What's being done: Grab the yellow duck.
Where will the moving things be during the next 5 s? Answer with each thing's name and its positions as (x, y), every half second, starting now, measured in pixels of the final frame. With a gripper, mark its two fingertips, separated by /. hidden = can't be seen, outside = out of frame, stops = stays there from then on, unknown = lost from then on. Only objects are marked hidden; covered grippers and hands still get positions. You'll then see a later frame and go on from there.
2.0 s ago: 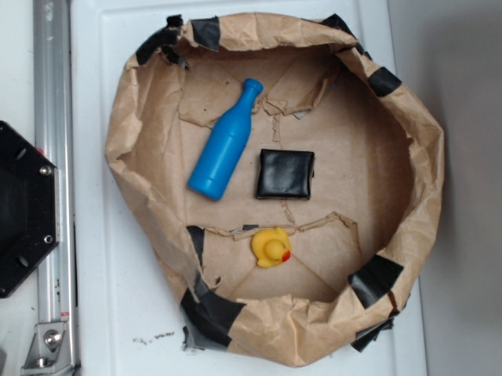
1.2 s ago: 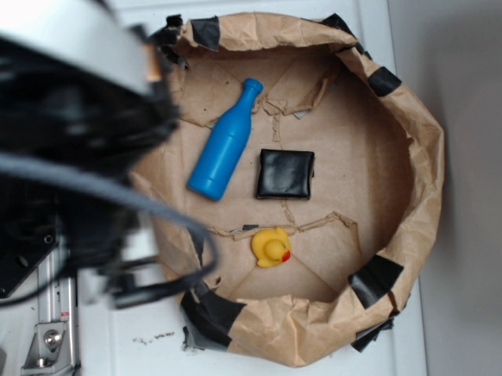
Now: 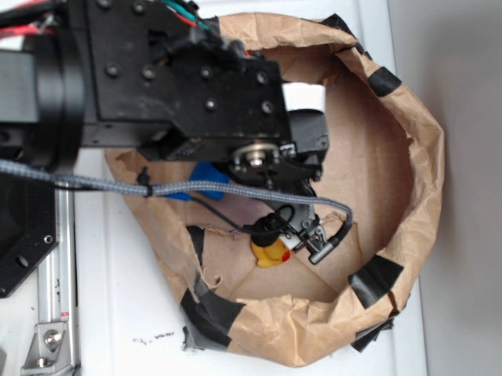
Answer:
yellow rubber duck: (271, 248) (271, 248) hidden hidden hidden hidden (271, 248) hidden hidden hidden (329, 251)
black robot gripper: (281, 215)/(240, 141) (262, 233)/(225, 162) (260, 239)/(224, 169) (261, 245)/(226, 173) (262, 259)/(228, 187) (261, 254)/(228, 182) (265, 251)/(234, 180) (271, 262)/(241, 193) (272, 274)/(248, 205) (287, 279)/(258, 212) (264, 270)/(238, 196)

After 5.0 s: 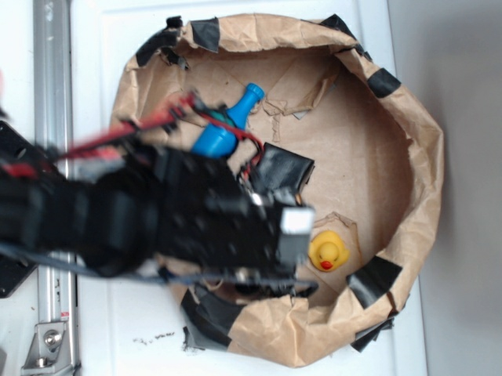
yellow rubber duck: (329, 251) (329, 251) (329, 251) hidden hidden hidden (329, 255) (327, 255) (328, 265) hidden hidden
black leather wallet: (280, 173) hidden hidden hidden hidden hidden hidden hidden hidden (251, 172) (251, 172)
black robot gripper: (264, 270)/(238, 196) (280, 265)/(253, 191) (296, 260)/(267, 186) (309, 258)/(280, 183) (321, 256)/(293, 183) (330, 254)/(300, 181) (324, 252)/(289, 179) (324, 265)/(293, 192) (318, 280)/(291, 208) (287, 289)/(261, 219) (288, 289)/(263, 220)

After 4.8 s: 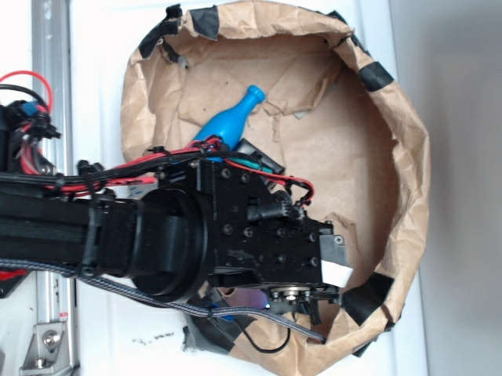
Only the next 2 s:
black robot gripper: (284, 290)/(259, 219) (294, 287)/(269, 221) (292, 269)/(278, 237) (283, 234)/(271, 205) (278, 213)/(266, 186)

